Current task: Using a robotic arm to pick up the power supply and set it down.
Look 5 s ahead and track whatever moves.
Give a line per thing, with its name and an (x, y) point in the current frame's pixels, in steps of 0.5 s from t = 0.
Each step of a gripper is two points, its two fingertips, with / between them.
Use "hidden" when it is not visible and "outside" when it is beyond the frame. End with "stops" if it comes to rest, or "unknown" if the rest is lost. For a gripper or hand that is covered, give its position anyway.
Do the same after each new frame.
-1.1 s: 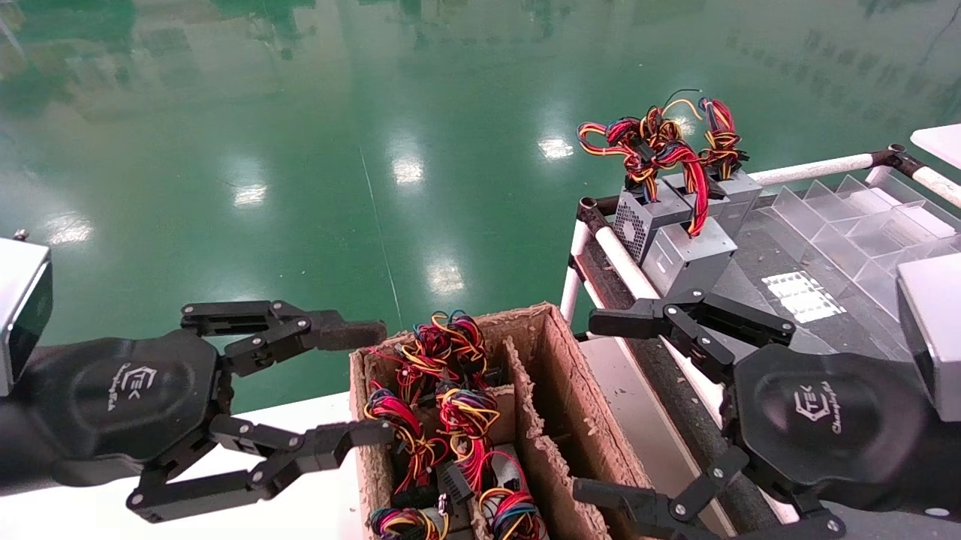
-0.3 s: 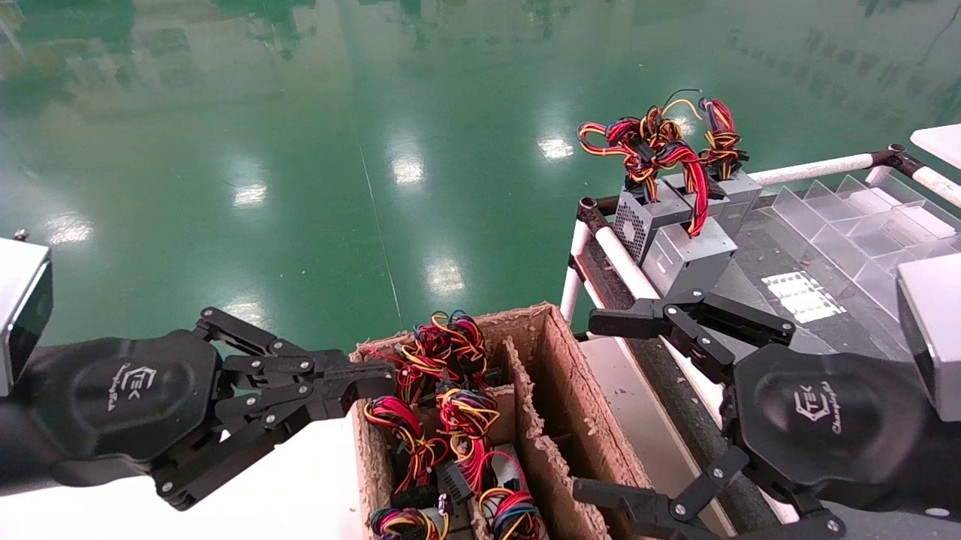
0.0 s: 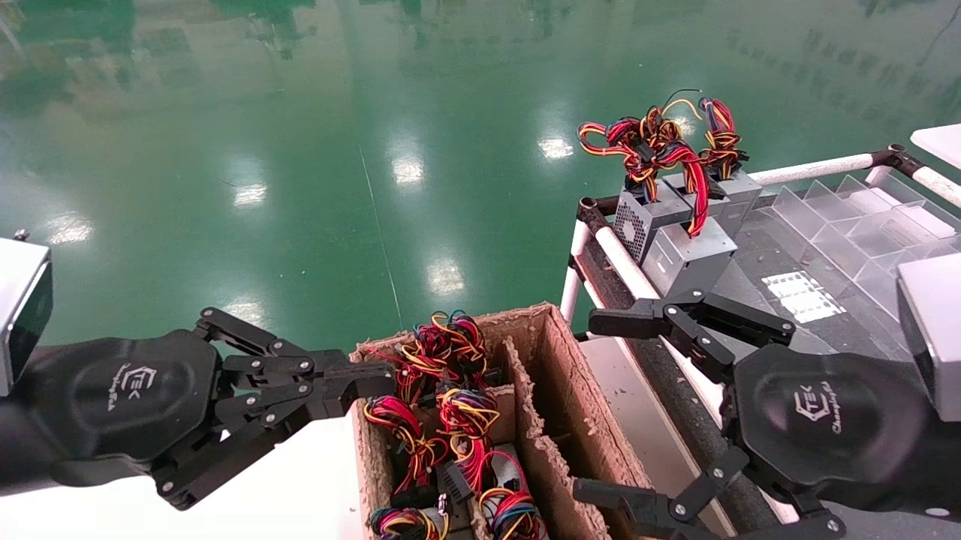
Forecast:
gray power supply with colored cables: (515, 523) (515, 523) (515, 523) (515, 522) (515, 521) (520, 513) (531, 494) (572, 397) (641, 329) (718, 297) (758, 274)
robot's left gripper: (378, 329)/(378, 321) (378, 335)/(377, 315) (372, 363)/(371, 292) (355, 395)/(356, 269) (345, 409)/(348, 261) stops
robot's right gripper: (584, 494)/(589, 362) (571, 493)/(580, 377) (541, 538)/(552, 448) outside/(525, 482) outside/(512, 497) (508, 530)/(511, 512) (514, 483)/(516, 474) (582, 351)/(585, 341) (718, 207)/(722, 200) (800, 179)/(806, 174) (787, 197)/(794, 193)

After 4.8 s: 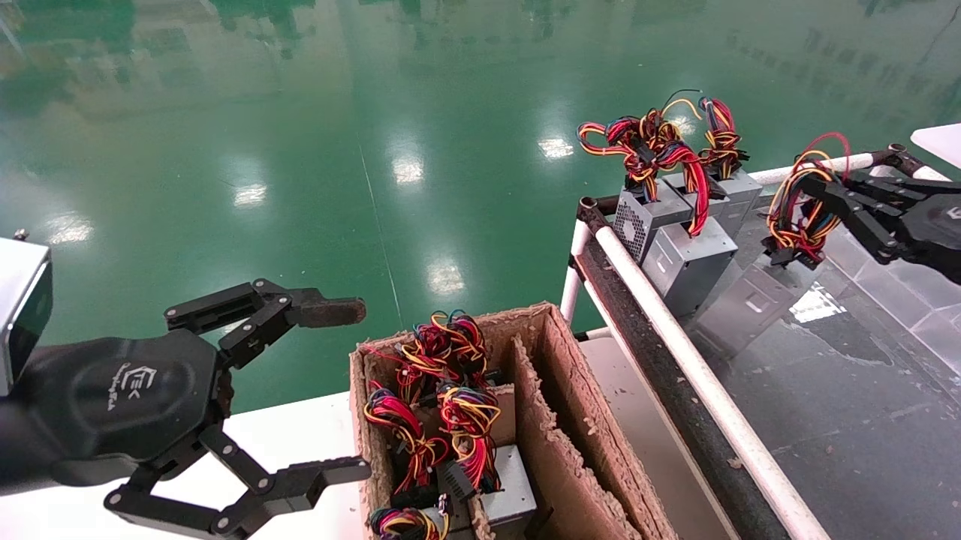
gray power supply with colored cables: (764, 278) (748, 270) (739, 263) (743, 257) (749, 250) (745, 245) (736, 241) (727, 237) (733, 241) stops
robot's right gripper: (796, 194)/(802, 189) (771, 195)/(777, 191) (743, 179)/(749, 175) (743, 172)/(749, 168) (750, 166)/(756, 163) (739, 159)/(745, 155) (718, 152)/(724, 149) (705, 158)/(710, 154) (716, 174)/(728, 166) (724, 177)/(754, 161) (727, 156)/(770, 133)

